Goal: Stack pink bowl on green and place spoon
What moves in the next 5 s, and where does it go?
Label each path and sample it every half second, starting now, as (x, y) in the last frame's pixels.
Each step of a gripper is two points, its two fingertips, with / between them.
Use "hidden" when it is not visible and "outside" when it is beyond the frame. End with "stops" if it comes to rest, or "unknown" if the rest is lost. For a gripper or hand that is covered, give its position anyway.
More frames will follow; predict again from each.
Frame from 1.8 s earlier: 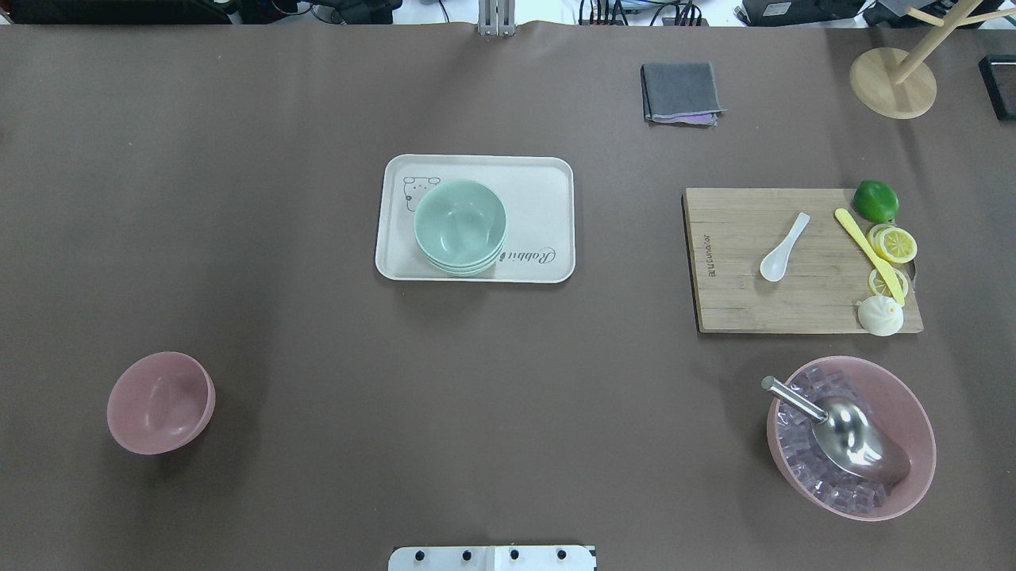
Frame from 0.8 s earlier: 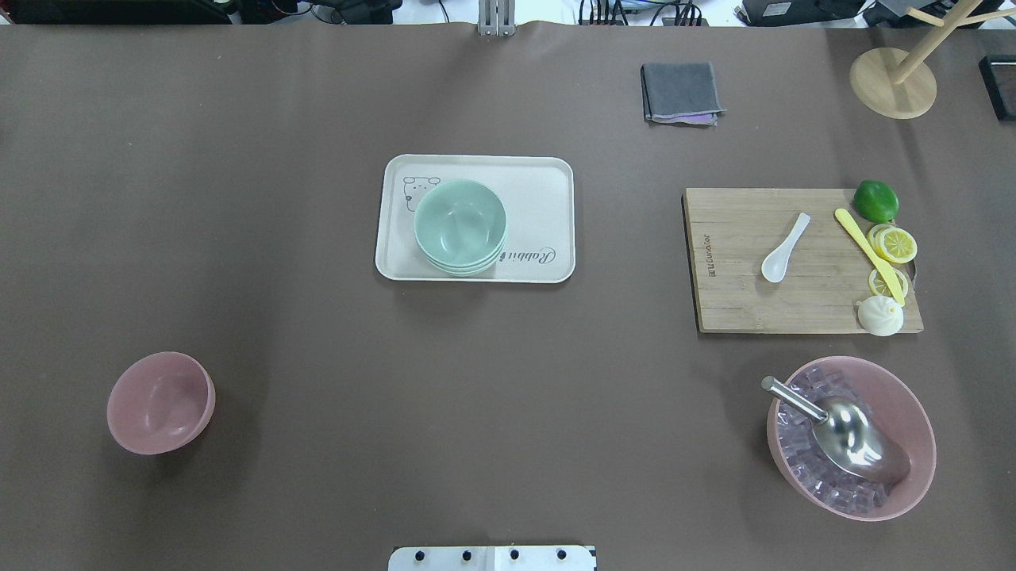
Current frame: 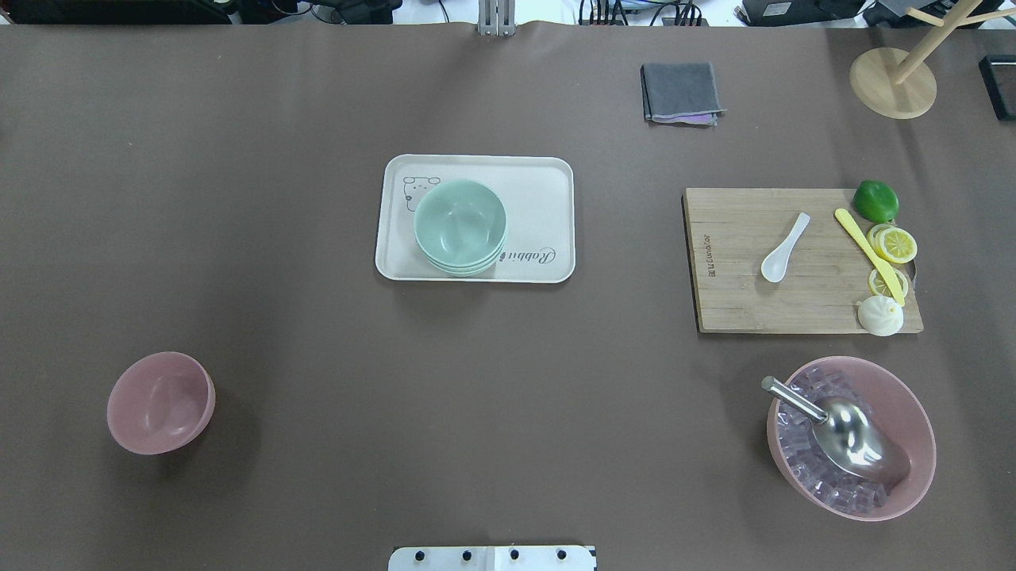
robot's left gripper: outside outside outside outside outside/(40, 266) (64, 330)/(108, 348) (87, 363)/(123, 384) (108, 375)/(126, 385) (115, 378)/(127, 385) (121, 380)/(126, 384) (137, 378)/(139, 379)
robot's right gripper: outside outside outside outside outside outside outside stops

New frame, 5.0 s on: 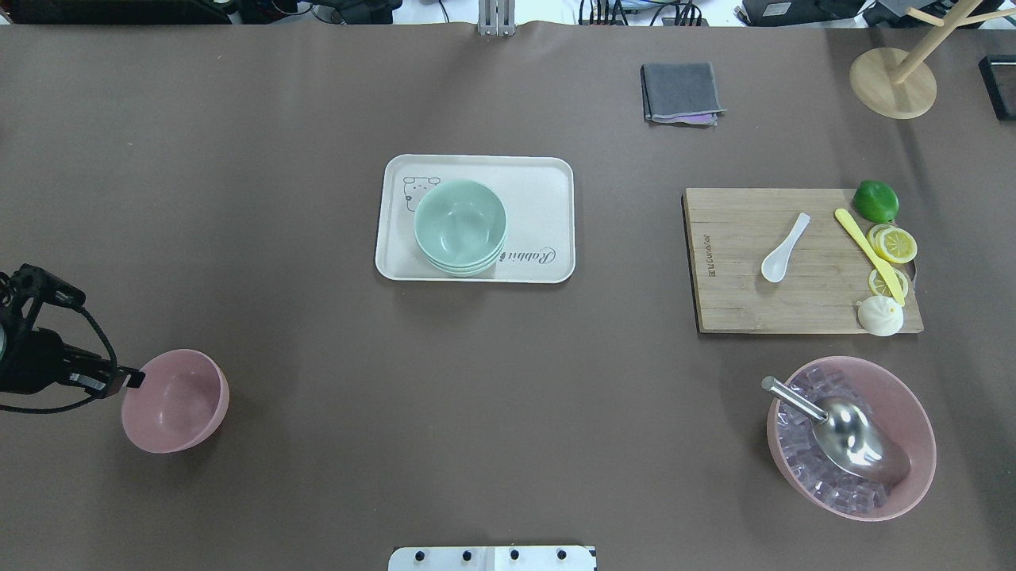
small pink bowl: (175, 400) (224, 320) (314, 243) (401, 193) (452, 184) (454, 193) (456, 202) (460, 216) stops
robot's left gripper: (138, 378)/(140, 379) (176, 313)/(178, 314) (270, 230)/(273, 230) (361, 174)/(364, 174) (416, 178)/(419, 178) (425, 186)/(428, 187) (412, 194)/(415, 194) (415, 207)/(418, 207) stops
robot's right gripper: (1014, 269)/outside (998, 248)/outside (976, 229)/outside stops

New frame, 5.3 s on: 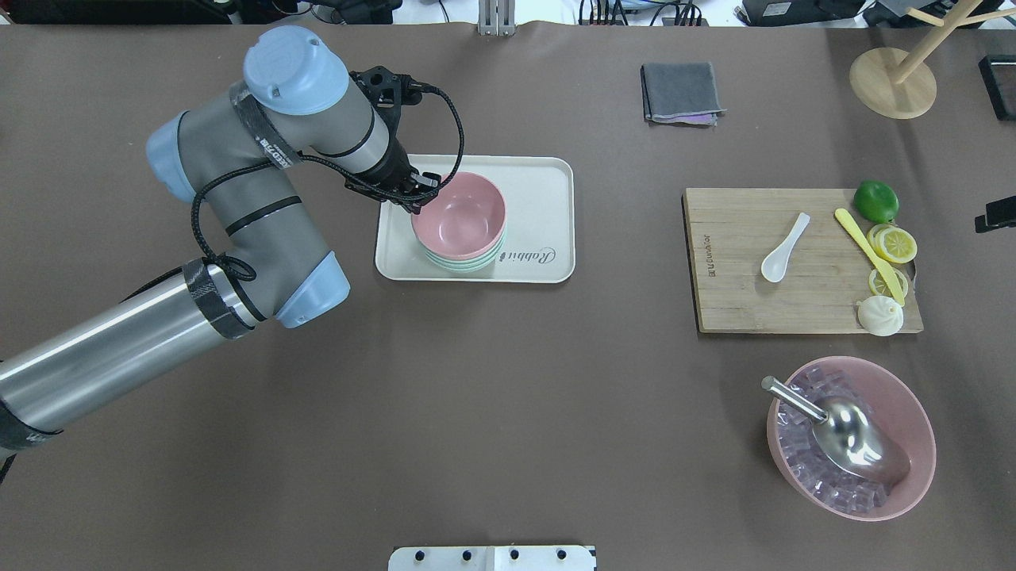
robot's left gripper: (416, 209)/(419, 210) (401, 198)/(431, 201) (265, 153)/(319, 164) (9, 116)/(64, 147) outside outside outside stops
robot's right gripper: (973, 228)/outside (973, 228)/outside (955, 222)/outside (886, 212)/(945, 221) (838, 210)/(896, 219) (793, 223)/(852, 231) (780, 219)/(835, 239) (771, 236)/(815, 255) (782, 242)/(813, 256) (781, 243)/(804, 252) (781, 243)/(800, 252)

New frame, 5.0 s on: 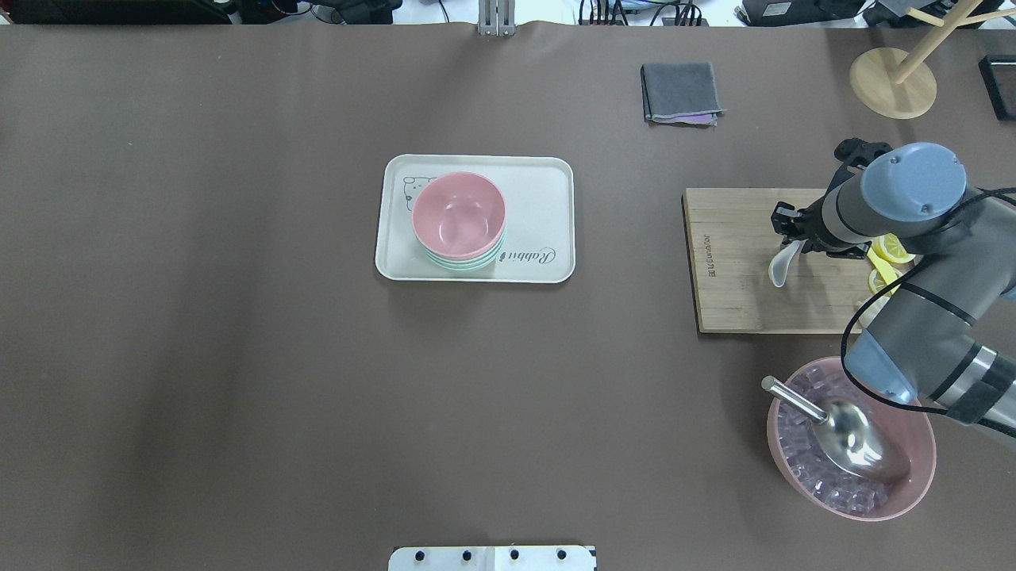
white soup spoon: (784, 260) (776, 252) (745, 225) (668, 191) hidden hidden hidden hidden (478, 214) stops
robot's right gripper: (780, 243)/(799, 252) (781, 242)/(785, 244) (748, 206)/(752, 208) (680, 165)/(683, 168) (598, 158)/(602, 162) (505, 162)/(508, 165) (472, 198)/(475, 201) (472, 207)/(475, 210) (474, 189)/(501, 209) (497, 144)/(549, 173) (617, 123)/(676, 137)

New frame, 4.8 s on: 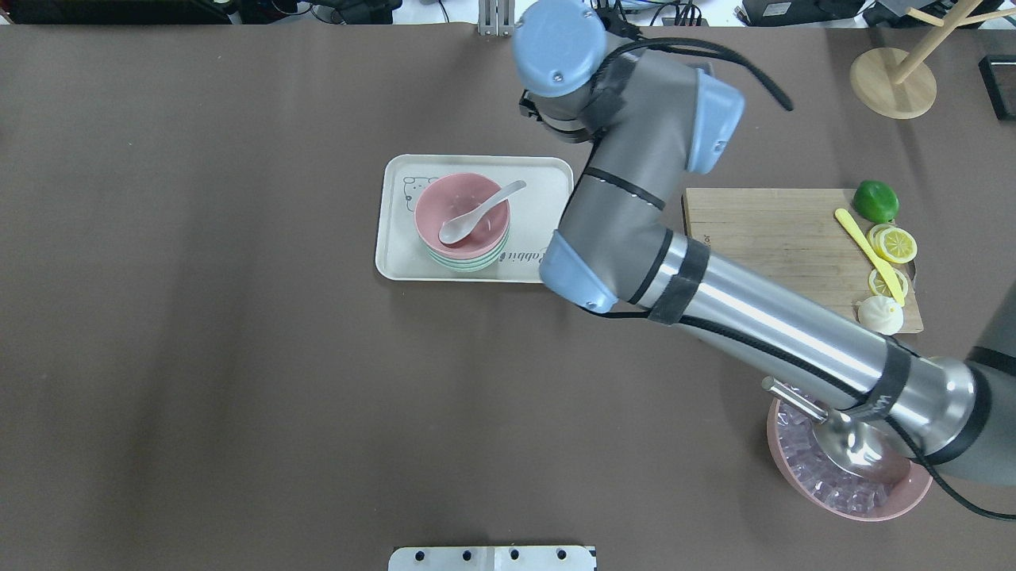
robot's right gripper: (552, 131)/(609, 153) (690, 117)/(751, 123) (910, 134)/(973, 126) outside outside outside outside stops

